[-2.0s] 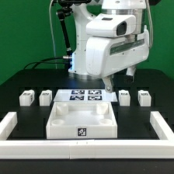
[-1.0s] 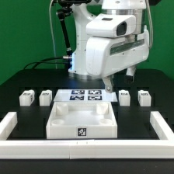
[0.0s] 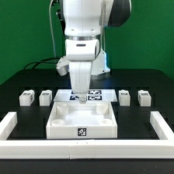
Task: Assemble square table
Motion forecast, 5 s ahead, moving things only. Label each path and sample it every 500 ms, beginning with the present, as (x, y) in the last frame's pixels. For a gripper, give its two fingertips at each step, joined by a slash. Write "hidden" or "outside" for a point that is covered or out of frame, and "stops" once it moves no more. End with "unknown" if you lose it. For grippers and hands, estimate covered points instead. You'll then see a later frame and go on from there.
white square tabletop: (82, 120) (82, 121) (84, 121) (84, 121) (84, 121) (76, 120) (77, 120) (86, 121) (116, 126) (125, 128) (125, 128)
gripper: (83, 103)/(84, 93) (84, 112)/(84, 102) (83, 106)/(85, 97) (84, 107)/(85, 99) (84, 112)/(86, 104) (84, 109)/(85, 108) (84, 109)/(84, 108) (90, 109)/(90, 109) (119, 115)/(118, 115) (122, 117)/(122, 116) (123, 122)/(121, 113)

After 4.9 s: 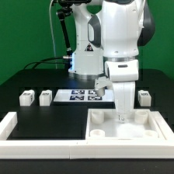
gripper: (123, 120)/(121, 114) (123, 122)/(121, 112) (123, 122)/(121, 112) (132, 99)/(138, 92) (138, 97)/(152, 92) (141, 95)/(163, 92) (143, 94)/(166, 92) (140, 94)/(162, 93) (139, 93)/(161, 93) (140, 96)/(162, 97) (138, 98)/(159, 98)

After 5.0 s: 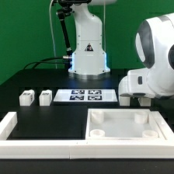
white table leg: (144, 98) (147, 98) (147, 98) (148, 92) (149, 83) (150, 76) (153, 74) (152, 71) (149, 80) (151, 94) (152, 105)
gripper: (138, 98)/(159, 98) (143, 98)/(155, 99) (144, 98)/(153, 98) (143, 92)/(153, 93) (142, 73)/(152, 73) (144, 74)/(155, 73) (147, 72)/(159, 71) (145, 68)/(158, 67) (146, 71)/(160, 69) (143, 92)/(157, 90) (144, 103)/(158, 102)

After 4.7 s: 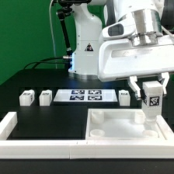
white table leg: (152, 101) (152, 107) (153, 113) (153, 117) stops
gripper: (145, 99)/(159, 97) (144, 106)/(158, 105) (146, 110)/(159, 109) (146, 115)/(159, 114) (144, 116)/(162, 114) (138, 117)/(167, 113) (138, 114)/(168, 110) (139, 113)/(169, 109) (139, 113)/(169, 108) (145, 113)/(165, 111) (146, 113)/(161, 113)

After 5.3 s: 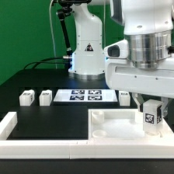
gripper: (146, 112)/(159, 115) (151, 112)/(159, 116) (147, 111)/(170, 117) (144, 112)/outside (143, 116)/outside (150, 116)/(164, 115) (147, 116)/(162, 117) (148, 114)/(157, 118) (148, 113)/(161, 120) (140, 115)/(171, 117) (140, 116)/(172, 114)

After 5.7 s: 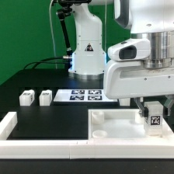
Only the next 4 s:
gripper: (148, 116)/(162, 115) (145, 114)/(160, 116) (146, 114)/(156, 118) (147, 114)/(152, 119) (144, 113)/(159, 120) (138, 114)/(167, 119) (141, 121)/(172, 119) (147, 121)/(161, 121) (150, 119)/(163, 121)

